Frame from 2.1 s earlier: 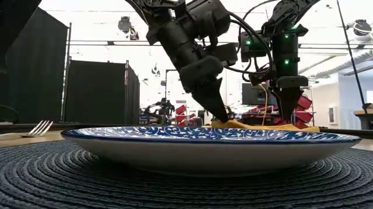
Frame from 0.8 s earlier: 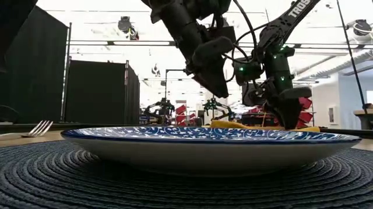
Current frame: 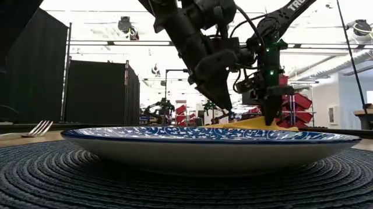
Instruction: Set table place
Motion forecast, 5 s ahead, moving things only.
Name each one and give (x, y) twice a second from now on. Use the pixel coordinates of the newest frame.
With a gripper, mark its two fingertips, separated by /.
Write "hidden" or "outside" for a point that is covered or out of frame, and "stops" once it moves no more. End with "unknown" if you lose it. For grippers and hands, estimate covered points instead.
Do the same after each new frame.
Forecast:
yellow cloth napkin: (252, 125) (251, 127) (251, 127) (251, 127) (255, 127) (264, 128) (269, 128) stops
left gripper: (228, 111)/(231, 109) (231, 109)/(234, 107) (209, 117)/(211, 115) (186, 119)/(187, 118) (174, 117)/(176, 116) (173, 116)/(175, 115) (172, 116)/(174, 115) (171, 116)/(173, 115) (171, 117)/(172, 116) (173, 117)/(174, 116) (174, 117)/(176, 116)
right gripper: (269, 126)/(268, 124) (265, 123)/(261, 120) (245, 113)/(242, 110) (247, 124)/(244, 122) (260, 126)/(256, 124) (258, 117)/(250, 112) (266, 114)/(256, 107) (289, 118)/(280, 113) (308, 122)/(298, 119) (306, 127)/(296, 125) (305, 133)/(293, 130)

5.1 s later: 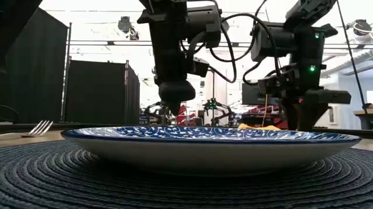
yellow cloth napkin: (269, 128) (268, 128) (266, 128) (265, 125) (258, 124) (254, 124) (254, 124) (255, 124) (254, 121) (253, 118) (236, 110)
left gripper: (175, 117)/(177, 116) (184, 117)/(186, 116) (199, 117)/(201, 116) (224, 113)/(232, 108) (216, 115)/(226, 110) (217, 127)/(230, 124) (224, 128)/(237, 124) (225, 130)/(239, 126) (231, 121)/(241, 118) (238, 112)/(243, 109) (228, 91)/(232, 90)
right gripper: (304, 134)/(293, 131) (300, 134)/(291, 131) (287, 132)/(284, 130) (282, 122)/(279, 120) (270, 120)/(268, 118) (266, 118)/(263, 117) (266, 118)/(264, 117) (267, 119)/(265, 117) (263, 111)/(261, 109) (260, 104)/(257, 102) (251, 97)/(248, 95)

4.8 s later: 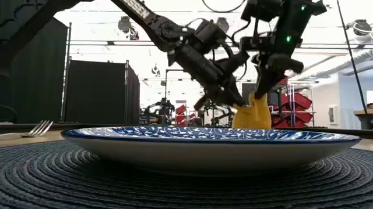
yellow cloth napkin: (252, 116) (211, 101) (176, 101) (122, 94) (65, 102) (35, 122) (38, 135) (38, 140) stops
left gripper: (241, 106)/(245, 105) (208, 69)/(212, 68) (160, 67)/(165, 66) (91, 57)/(101, 56) (20, 65)/(35, 64) outside outside outside outside outside outside
right gripper: (258, 99)/(255, 97) (241, 95)/(238, 92) (200, 93)/(197, 90) (151, 80)/(147, 76) (103, 66)/(98, 59) (151, 45)/(147, 41) (194, 10)/(191, 7) (204, 15)/(202, 12) (206, 23)/(204, 20) (209, 27)/(207, 24) (211, 33)/(208, 31)

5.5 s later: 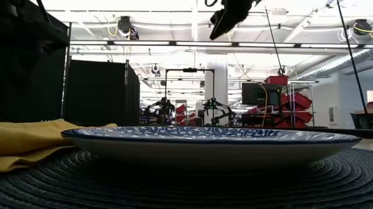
silver fork: hidden hidden hidden hidden (38, 125) (44, 50) (52, 73) (40, 105) (53, 116) (66, 127) (70, 129)
left gripper: (9, 106)/(20, 102) (11, 117)/(27, 112) (16, 127)/(33, 123) (20, 134)/(35, 131) (32, 129)/(36, 127) (58, 66)/(62, 64) (66, 85)/(71, 82) (38, 107)/(44, 105) (37, 120)/(48, 119) (35, 134)/(52, 133) (57, 107)/(76, 104)
right gripper: (212, 40)/(210, 37) (216, 59)/(214, 57) (217, 64)/(214, 61) (216, 63)/(214, 60) (216, 63)/(214, 60) (219, 64)/(216, 62) (223, 66)/(220, 63) (226, 76)/(223, 74) (224, 75)/(221, 73) stops

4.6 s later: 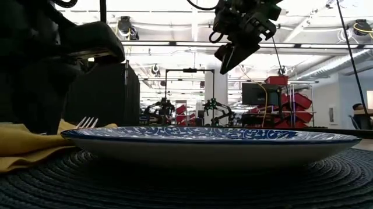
left gripper: (35, 136)/(52, 135) (63, 100)/(82, 96) outside outside outside outside outside (20, 123)/(29, 121) (99, 127)/(107, 125) (143, 129)/(150, 127) (184, 130)/(193, 128)
right gripper: (223, 74)/(220, 72) (222, 74)/(220, 72) (226, 76)/(224, 74) (223, 70)/(220, 68) (219, 65)/(216, 63) (217, 64)/(214, 62) (216, 65)/(212, 62) (218, 68)/(215, 65) (224, 68)/(222, 65) (231, 58)/(228, 56) (239, 60)/(237, 59)

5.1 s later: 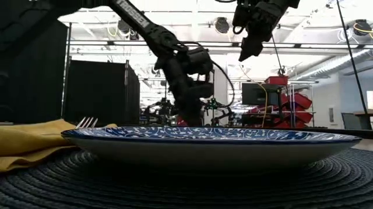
left gripper: (192, 130)/(201, 128) (213, 125)/(219, 123) (214, 99)/(217, 98) (184, 70)/(188, 68) (173, 61)/(175, 59) (161, 53)/(163, 50) (158, 44)/(160, 41) (159, 41)/(161, 38) stops
right gripper: (241, 62)/(238, 60) (261, 78)/(258, 76) (266, 102)/(263, 99) (263, 104)/(260, 101) (251, 114)/(248, 112) (239, 124)/(235, 122) (230, 129)/(226, 127) (228, 131)/(223, 129) (228, 125)/(225, 122) (230, 113)/(227, 110) (232, 100)/(230, 98)

